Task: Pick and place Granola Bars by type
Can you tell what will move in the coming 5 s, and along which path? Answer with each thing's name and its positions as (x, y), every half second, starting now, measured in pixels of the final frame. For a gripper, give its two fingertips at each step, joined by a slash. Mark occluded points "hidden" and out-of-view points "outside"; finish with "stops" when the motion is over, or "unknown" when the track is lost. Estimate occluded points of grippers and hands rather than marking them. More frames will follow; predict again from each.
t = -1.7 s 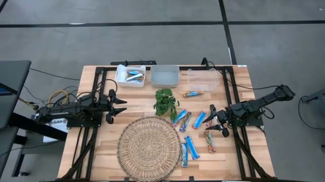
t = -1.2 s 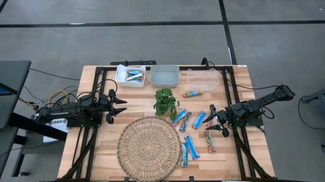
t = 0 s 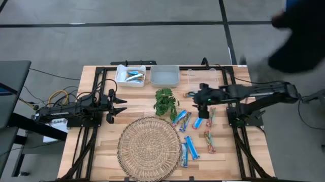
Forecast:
blue granola bar: (193, 94) hidden hidden hidden hidden hidden (193, 98) (183, 95) (169, 91) (151, 95) (138, 94)
robot's left gripper: (127, 102)/(127, 108) (127, 102)/(127, 108) (127, 102)/(127, 108) (127, 102)/(127, 108) (127, 102)/(127, 108) (127, 102)/(127, 108) (127, 102)/(127, 108) (127, 102)/(127, 108) (126, 101)/(124, 105) (126, 98)/(124, 100) (134, 96)/(133, 99)
robot's right gripper: (193, 105)/(193, 99) (190, 99)/(189, 94) (188, 99)/(187, 94) (187, 98)/(187, 93) (188, 98)/(188, 94) (188, 96)/(188, 95) (186, 95)/(186, 95) (177, 88)/(177, 88) (166, 81)/(167, 81) (148, 86)/(148, 86) (133, 85)/(133, 85)

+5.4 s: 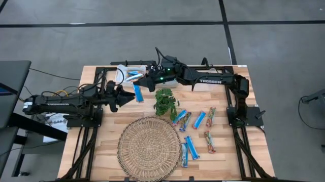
blue granola bar: (138, 92) (138, 92) (138, 91) (138, 89) (132, 77) (120, 69) (124, 74) (127, 68) (127, 70) (127, 72) (127, 74)
robot's left gripper: (135, 94)/(134, 97) (139, 92)/(138, 96) (139, 91)/(139, 93) (139, 89)/(139, 89) (134, 78)/(134, 78) (122, 69)/(122, 69) (126, 74)/(126, 74) (126, 69)/(128, 70) (131, 72)/(134, 74) (129, 78)/(132, 81) (128, 90)/(129, 94)
robot's right gripper: (134, 84)/(134, 84) (133, 84)/(133, 84) (133, 84)/(133, 84) (135, 84)/(135, 82) (148, 77)/(151, 71) (151, 77)/(154, 71) (151, 77)/(154, 71) (151, 77)/(154, 71) (151, 78)/(154, 72) (155, 87)/(156, 80) (159, 89)/(160, 84)

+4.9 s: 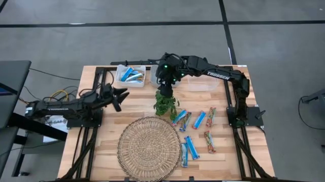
robot's left gripper: (128, 88)/(129, 92) (127, 93)/(128, 97) (129, 104)/(129, 108) stops
robot's right gripper: (159, 89)/(160, 83) (162, 93)/(163, 88) (167, 93)/(169, 88) (183, 100)/(184, 96) (208, 110)/(211, 107) (216, 110)/(222, 108) (210, 117)/(217, 117) (209, 117)/(215, 117) (210, 116)/(213, 116) (204, 109)/(204, 109) (192, 86)/(193, 86)

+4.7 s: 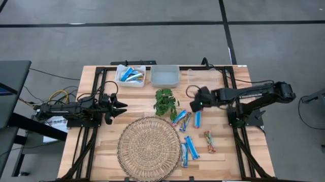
red and green granola bar: hidden (201, 69) (201, 74) (200, 81) (200, 81) (200, 81) (200, 81) (200, 81) (200, 81) (200, 81) hidden
red and green granola bar: (210, 142) (210, 142) (210, 142) (210, 142) (210, 142) (210, 142) (210, 142) (210, 142) (201, 132) (191, 119) (188, 92)
robot's right gripper: (198, 101)/(199, 101) (195, 76)/(195, 76) (202, 74)/(203, 74) (201, 78)/(204, 76) (194, 91)/(198, 88) (201, 125)/(206, 121) (206, 141)/(213, 137) (208, 143)/(214, 140) (206, 141)/(208, 140) (188, 125)/(189, 124) (184, 94)/(185, 93)

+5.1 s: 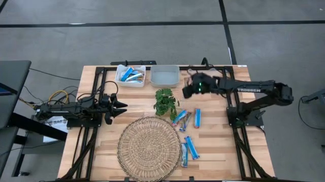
red and green granola bar: (188, 85) (200, 70) (199, 74) (199, 77) (198, 79) (199, 80) (200, 80) (200, 80) (200, 80) hidden (200, 80)
blue granola bar: (198, 118) (198, 118) (198, 118) (198, 118) (198, 118) (198, 118) (196, 118) (196, 118) (194, 114) (186, 92) (189, 78)
robot's right gripper: (185, 88)/(186, 88) (197, 72)/(198, 72) (200, 76)/(202, 76) (193, 79)/(199, 77) (188, 104)/(193, 101) (194, 119)/(201, 117) (194, 120)/(201, 118) (193, 119)/(198, 117) (192, 117)/(193, 117) (183, 97)/(184, 97) (193, 73)/(194, 73)

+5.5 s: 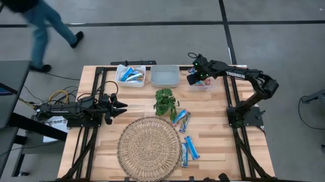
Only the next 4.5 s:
blue granola bar: (179, 117) (179, 117) (179, 117) (179, 117) (179, 117) (179, 117) (179, 117) (181, 116) (185, 110) (189, 93)
robot's right gripper: (195, 78)/(197, 77) (189, 80)/(194, 77) (185, 102)/(183, 95) (186, 114)/(182, 109) (185, 117)/(181, 113) (181, 117)/(177, 113) (182, 119)/(178, 115) (183, 117)/(182, 116) (187, 115)/(186, 114) (192, 97)/(192, 96)

